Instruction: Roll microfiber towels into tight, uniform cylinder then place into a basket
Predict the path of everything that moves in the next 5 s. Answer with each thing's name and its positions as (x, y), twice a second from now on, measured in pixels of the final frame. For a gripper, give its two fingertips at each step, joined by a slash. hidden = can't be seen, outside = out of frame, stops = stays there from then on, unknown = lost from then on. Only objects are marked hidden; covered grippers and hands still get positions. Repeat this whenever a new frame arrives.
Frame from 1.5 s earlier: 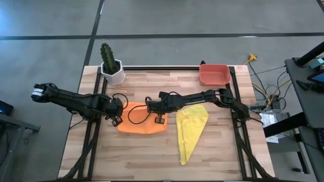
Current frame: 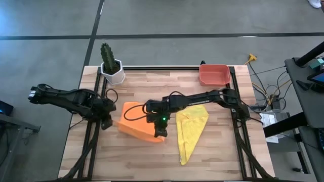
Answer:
robot's left gripper: (112, 121)/(112, 121) (115, 116)/(115, 116) (118, 114)/(118, 114) (119, 108)/(119, 108) (121, 107)/(121, 107) (122, 105)/(124, 108) (124, 108)/(126, 112) (130, 115)/(131, 119) (125, 118)/(127, 122) (127, 121)/(129, 124) (132, 118)/(135, 121)
robot's right gripper: (156, 136)/(156, 136) (162, 117)/(162, 117) (161, 111)/(161, 111) (164, 109)/(164, 109) (165, 109)/(165, 109) (166, 111)/(167, 107) (166, 114)/(167, 111) (158, 123)/(159, 120) (166, 124)/(167, 122) (172, 120)/(172, 118) (177, 113)/(177, 111)

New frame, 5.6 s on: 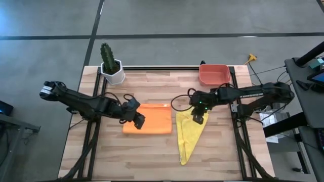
robot's left gripper: (145, 117)/(145, 117) (145, 120)/(145, 120) (130, 122)/(130, 122) (129, 127)/(129, 127) (128, 126)/(128, 126) (132, 129)/(132, 129) (138, 138)/(138, 138) (130, 127)/(130, 127) (130, 123)/(131, 123) (131, 131)/(131, 131) (140, 138)/(140, 138)
robot's right gripper: (191, 115)/(191, 113) (190, 115)/(191, 114) (184, 113)/(185, 112) (185, 119)/(187, 116) (181, 116)/(184, 113) (174, 119)/(175, 115) (169, 117)/(171, 113) (162, 113)/(164, 110) (161, 114)/(163, 111) (165, 109)/(167, 106) (154, 105)/(157, 102)

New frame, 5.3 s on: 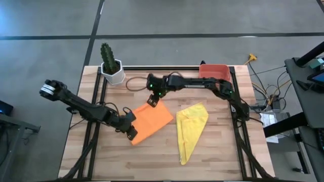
orange microfiber towel: (146, 121) (146, 121) (146, 121) (146, 122) (144, 126) (144, 127) (144, 126) (143, 124) (140, 118) (141, 115) (141, 115)
robot's left gripper: (137, 132)/(137, 132) (128, 121)/(128, 121) (133, 122)/(133, 122) (127, 130)/(127, 130) (131, 140)/(131, 140) (127, 139)/(127, 139) (130, 136)/(130, 136) (132, 139)/(132, 139) (135, 142)/(135, 142) (132, 139)/(132, 139) (129, 130)/(129, 130)
robot's right gripper: (152, 99)/(154, 95) (160, 115)/(163, 112) (165, 118)/(168, 115) (162, 112)/(165, 109) (158, 105)/(160, 101) (162, 99)/(164, 95) (160, 116)/(162, 112) (159, 116)/(160, 112) (154, 104)/(155, 100) (158, 98)/(158, 94) (158, 123)/(155, 116)

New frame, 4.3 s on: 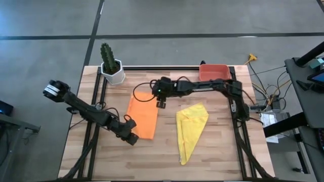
robot's left gripper: (136, 142)/(136, 142) (131, 131)/(131, 131) (128, 129)/(128, 129) (127, 132)/(127, 132) (126, 134)/(126, 134) (130, 136)/(130, 136) (136, 133)/(136, 133) (136, 134)/(137, 139) (134, 131)/(136, 138) (134, 134)/(136, 141) (135, 137)/(136, 140)
robot's right gripper: (157, 95)/(158, 91) (158, 112)/(157, 107) (155, 135)/(151, 127) (152, 141)/(148, 135) (152, 139)/(149, 135) (147, 133)/(147, 133) (148, 129)/(148, 129) (148, 124)/(148, 124) (151, 125)/(151, 125) (151, 120)/(151, 120) (153, 120)/(153, 120)

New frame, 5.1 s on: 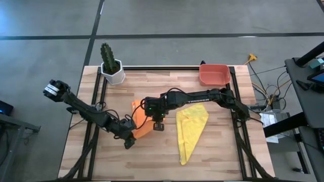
orange microfiber towel: (145, 117) (148, 121) (149, 123) stops
robot's left gripper: (135, 137)/(136, 140) (138, 141)/(138, 141) (132, 136)/(132, 136) (134, 128)/(134, 128) (134, 128)/(134, 128) (135, 127)/(135, 127) (135, 124)/(135, 124) (135, 124)/(135, 124) (135, 124)/(135, 124) (136, 125)/(136, 125) (135, 123)/(137, 126)
robot's right gripper: (153, 120)/(153, 120) (158, 122)/(158, 122) (158, 120)/(158, 119) (159, 113)/(159, 113) (158, 114)/(158, 114) (159, 113)/(159, 113) (159, 110)/(159, 110) stops

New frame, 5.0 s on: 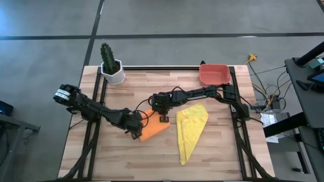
robot's left gripper: (135, 123)/(137, 126) (131, 120)/(134, 125) (125, 116)/(129, 120) (136, 121)/(139, 126) (143, 127)/(143, 127) (146, 134)/(146, 134) (150, 139)/(150, 140) (148, 136)/(150, 142) (148, 137)/(149, 144) (145, 137)/(146, 144) (144, 138)/(145, 145)
robot's right gripper: (159, 111)/(159, 110) (158, 110)/(158, 107) (160, 110)/(160, 107) (161, 120)/(161, 119) (167, 119)/(167, 119) (182, 122)/(182, 121) (191, 119)/(191, 119) (189, 119)/(189, 119) (182, 125)/(180, 121) (175, 128)/(171, 122) (168, 128)/(164, 123)

